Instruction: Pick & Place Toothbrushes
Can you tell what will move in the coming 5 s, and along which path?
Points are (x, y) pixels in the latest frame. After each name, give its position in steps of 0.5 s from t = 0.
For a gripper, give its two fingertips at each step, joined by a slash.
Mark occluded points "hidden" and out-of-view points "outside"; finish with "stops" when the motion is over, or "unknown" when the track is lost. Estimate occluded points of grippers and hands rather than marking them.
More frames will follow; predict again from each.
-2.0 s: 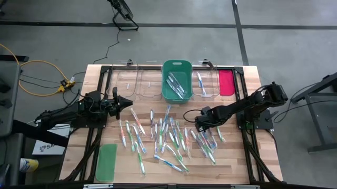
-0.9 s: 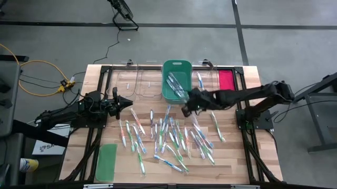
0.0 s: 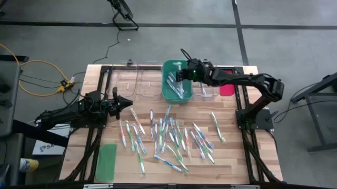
gray wrapped toothbrush: (180, 76) (174, 87) stops
blue wrapped toothbrush: (203, 135) (203, 135) (203, 135) (203, 135) (203, 135) (204, 135) (203, 130) (203, 112) (203, 95) (205, 89) (206, 84)
robot's right gripper: (178, 72)/(179, 72) (177, 76)/(181, 75) (188, 100)/(193, 98) (191, 118)/(195, 114) (193, 123)/(197, 120) (195, 122)/(196, 121) (194, 116)/(194, 116) (198, 94)/(198, 94) (201, 73)/(201, 73) (207, 64)/(207, 64) (204, 70)/(204, 70)

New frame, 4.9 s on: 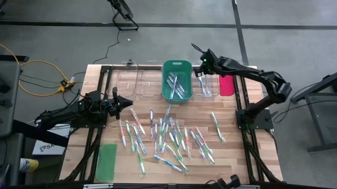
gray wrapped toothbrush: (197, 144) (197, 144) (197, 144) (197, 144) (197, 144) (197, 145) (198, 145) (200, 144) (192, 125) (184, 103) (182, 87)
green wrapped toothbrush: (206, 150) (206, 150) (206, 150) (206, 150) (206, 150) (206, 150) (206, 150) (213, 144) (217, 141) stops
red wrapped toothbrush: (204, 140) (204, 140) (204, 140) (204, 140) (204, 140) (204, 140) (204, 140) (211, 134) (215, 131) stops
robot's right gripper: (204, 69)/(204, 69) (203, 72)/(205, 72) (201, 76)/(206, 75) (195, 97)/(199, 95) (192, 125)/(196, 122) (193, 134)/(196, 131) (191, 133)/(195, 131) (192, 132)/(193, 132) (183, 113)/(183, 113) (175, 81)/(176, 81) (179, 69)/(179, 69)

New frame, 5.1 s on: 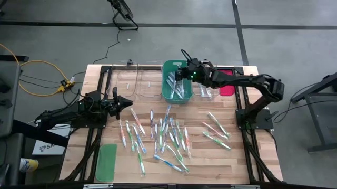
gray wrapped toothbrush: (182, 84) (175, 86) (173, 87) stops
green wrapped toothbrush: (219, 124) (219, 124) (219, 124) (219, 124) (219, 124) (219, 125) (218, 125) (215, 121) (200, 110) (185, 100) (164, 92)
robot's left gripper: (133, 103)/(133, 104) (133, 103)/(133, 104) (133, 103)/(133, 104) (133, 103)/(133, 104) (133, 103)/(133, 104) (133, 103)/(133, 104) (133, 103)/(133, 104) (133, 103)/(133, 104) (133, 101)/(133, 103) (132, 94)/(132, 97) (138, 89)/(139, 98)
robot's right gripper: (179, 69)/(179, 69) (177, 72)/(180, 72) (184, 85)/(188, 84) (203, 106)/(207, 103) (214, 118)/(218, 116) (217, 122)/(221, 120) (216, 123)/(220, 121) (215, 119)/(215, 119) (196, 108)/(196, 108) (180, 93)/(181, 93) (162, 90)/(162, 89)

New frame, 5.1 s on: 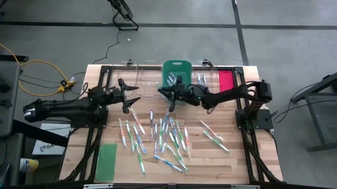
green wrapped toothbrush: (160, 91) (148, 89) (148, 89) (147, 90) (145, 92) (139, 81) (130, 71) (125, 70) (126, 76) (128, 81) (128, 81)
robot's left gripper: (140, 88)/(142, 97) (151, 88)/(152, 97) (154, 91)/(154, 96) (154, 94)/(154, 95) (151, 92)/(151, 93) (140, 77)/(140, 78) (125, 71)/(125, 72) (119, 78)/(119, 78) (118, 79)/(120, 80) (120, 79)/(123, 83) (127, 85)/(128, 90)
robot's right gripper: (157, 90)/(157, 89) (147, 89)/(147, 88) (147, 88)/(147, 88) (147, 90)/(148, 88) (152, 95)/(155, 86) (159, 103)/(161, 94) (163, 102)/(167, 93) (164, 102)/(169, 93) (166, 102)/(170, 93) (170, 104)/(175, 96) (171, 108)/(176, 100)

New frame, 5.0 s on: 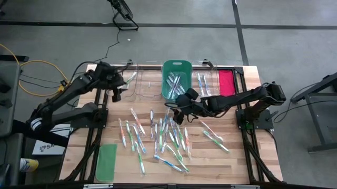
green wrapped toothbrush: (216, 141) (216, 141) (216, 141) (216, 141) (215, 143) (201, 135) (180, 116) (167, 101) (163, 96) (162, 95) (160, 97)
robot's left gripper: (127, 85)/(128, 90) (138, 93)/(137, 99) (138, 94)/(137, 100) (138, 96)/(137, 101) (139, 96)/(138, 102) (140, 95)/(140, 100) (151, 95)/(150, 101) (161, 97)/(160, 103) (163, 97)/(162, 103) (163, 99)/(162, 101) (162, 100)/(162, 101)
robot's right gripper: (171, 108)/(176, 100) (194, 117)/(201, 111) (206, 138)/(213, 133) (207, 142)/(214, 137) (210, 140)/(211, 140) (197, 132)/(197, 132) (175, 111)/(175, 111) (165, 99)/(165, 99) (161, 92)/(161, 92) (161, 90)/(161, 90) (161, 94)/(161, 93)

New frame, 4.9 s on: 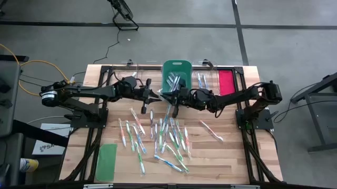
green wrapped toothbrush: (162, 97) (155, 99) (140, 92) (132, 82) (126, 85) stops
robot's left gripper: (162, 100)/(162, 101) (155, 96)/(155, 96) (136, 78)/(136, 78) (119, 62)/(119, 62) (111, 64)/(111, 65) (114, 67)/(114, 67) (113, 65)/(112, 65) (116, 67)/(114, 67) (121, 67)/(118, 69) (122, 66)/(119, 70) (131, 76)/(132, 81)
robot's right gripper: (161, 93)/(161, 93) (166, 100)/(167, 94) (167, 106)/(169, 99) (168, 107)/(169, 99) (168, 107)/(169, 100) (168, 108)/(169, 100) (168, 108)/(169, 100) (168, 108)/(170, 101) (168, 108)/(170, 101) (169, 106)/(172, 99) (183, 116)/(187, 111)

